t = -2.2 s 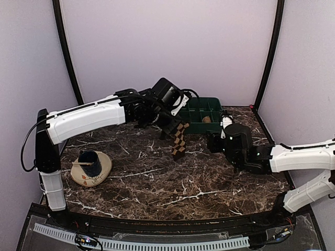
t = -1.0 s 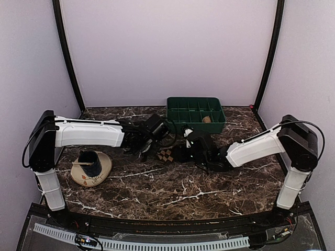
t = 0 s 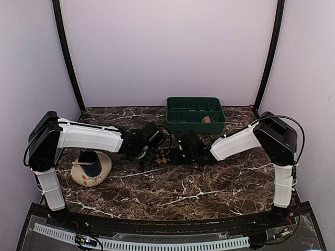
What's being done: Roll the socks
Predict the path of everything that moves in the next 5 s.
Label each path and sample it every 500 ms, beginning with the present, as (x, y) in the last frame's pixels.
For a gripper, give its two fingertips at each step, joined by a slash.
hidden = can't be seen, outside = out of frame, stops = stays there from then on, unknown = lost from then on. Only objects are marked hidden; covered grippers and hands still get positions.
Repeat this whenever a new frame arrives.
brown argyle sock: (162, 157) (163, 157) (168, 158) (180, 157) (188, 159) (191, 160) (192, 163) (191, 165) (191, 164) (186, 162) (179, 163)
robot's left gripper: (146, 150)/(147, 151) (145, 152)/(146, 153) (143, 151)/(144, 152) (152, 157)/(157, 161) (156, 162)/(162, 168) (156, 168)/(158, 170) (150, 169)/(152, 171) (149, 172)/(151, 174) (162, 160)/(166, 162) (162, 168)/(164, 170) (160, 169)/(163, 171)
robot's right gripper: (169, 155)/(180, 155) (170, 156)/(175, 157) (182, 157)/(182, 157) (201, 154)/(201, 154) (212, 155)/(212, 155) (218, 154)/(219, 154) (225, 155)/(225, 155) (225, 158)/(225, 158) (222, 158)/(222, 158) (208, 148)/(208, 148) (189, 149)/(189, 149)

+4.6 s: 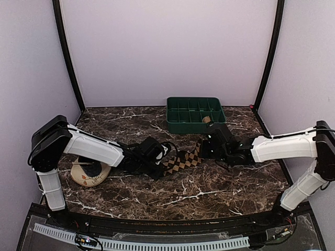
brown argyle sock: (184, 161) (177, 163) (173, 165) (171, 166) (168, 167) (165, 168) (163, 169) (161, 169) (159, 168) stops
robot's left gripper: (160, 169)/(163, 171) (160, 169)/(163, 171) (157, 170)/(159, 170) (156, 172)/(157, 172) (156, 172)/(157, 172) (154, 173)/(155, 173) (154, 172)/(154, 172) (153, 172)/(154, 172) (148, 173)/(149, 173) (143, 170)/(147, 171) (136, 165)/(141, 166)
robot's right gripper: (203, 146)/(203, 146) (184, 149)/(184, 149) (176, 150)/(176, 150) (168, 149)/(168, 149) (162, 156)/(162, 156) (158, 162)/(158, 162) (157, 166)/(157, 166) (154, 173)/(162, 172) (156, 169)/(164, 167) (170, 161)/(178, 159) (171, 159)/(178, 157)

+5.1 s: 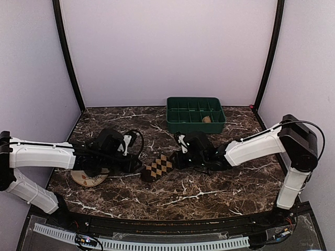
brown argyle sock: (158, 168) (158, 168) (158, 168) (158, 168) (158, 168) (157, 169) (155, 171) (160, 169) (168, 167) (173, 165) (174, 166)
robot's left gripper: (137, 163)/(142, 164) (148, 170)/(151, 171) (147, 174)/(149, 175) (147, 175)/(148, 176) (146, 175)/(147, 176) (145, 176)/(147, 176) (144, 177)/(144, 177) (149, 173)/(149, 174) (162, 169)/(163, 170) (168, 153)/(169, 154) (162, 179)/(162, 179)
robot's right gripper: (170, 158)/(177, 157) (170, 159)/(177, 157) (170, 161)/(176, 159) (167, 156)/(174, 154) (165, 163)/(171, 160) (167, 158)/(173, 155) (172, 157)/(179, 154) (171, 151)/(178, 148) (188, 147)/(195, 144) (177, 143)/(183, 140) (175, 151)/(180, 148)

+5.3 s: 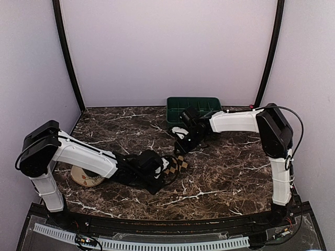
robot's left gripper: (162, 184)/(162, 184) (164, 178)/(165, 179) (157, 169)/(158, 170) (157, 163)/(158, 163) (163, 153)/(163, 153) (160, 150)/(161, 150) (173, 152)/(173, 152) (175, 155)/(176, 155) stops
robot's right gripper: (175, 154)/(180, 151) (180, 156)/(185, 153) (186, 158)/(191, 156) (189, 169)/(194, 167) (188, 169)/(193, 166) (192, 166)/(200, 160) (191, 166)/(199, 157) (190, 170)/(196, 162) (186, 170)/(192, 161) (181, 169)/(185, 161) (178, 173)/(181, 166)

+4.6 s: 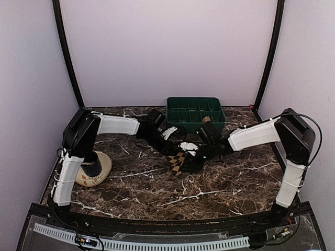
robot's right gripper: (181, 169)/(185, 161) (177, 174)/(181, 167) (173, 181)/(176, 173) (174, 186)/(177, 179) (179, 182)/(180, 180) (183, 171)/(186, 167) (167, 168)/(168, 167) (167, 170)/(168, 170) (176, 171)/(177, 171) (168, 177)/(172, 176) (182, 174)/(188, 167)

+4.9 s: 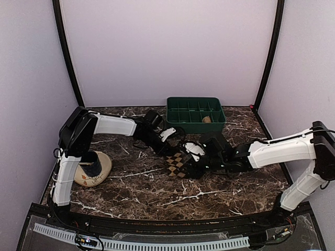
brown argyle sock: (176, 164) (175, 165) (174, 165) (173, 165) (172, 166) (172, 166) (166, 171) (166, 173) (165, 173) (164, 171) (163, 171)
robot's left gripper: (171, 156)/(171, 156) (170, 157)/(171, 157) (170, 158)/(170, 158) (170, 158)/(170, 159) (170, 158)/(170, 159) (169, 158)/(170, 159) (162, 159)/(164, 162) (159, 154)/(163, 159) (146, 163)/(150, 166) (148, 162)/(153, 166) (150, 167)/(154, 172)
robot's right gripper: (180, 170)/(186, 164) (177, 181)/(183, 171) (179, 183)/(182, 172) (178, 181)/(180, 170) (177, 180)/(178, 173) (179, 179)/(179, 178) (172, 178)/(172, 177) (172, 183)/(172, 182) (171, 181)/(172, 180) (170, 179)/(171, 178) (169, 179)/(169, 178)

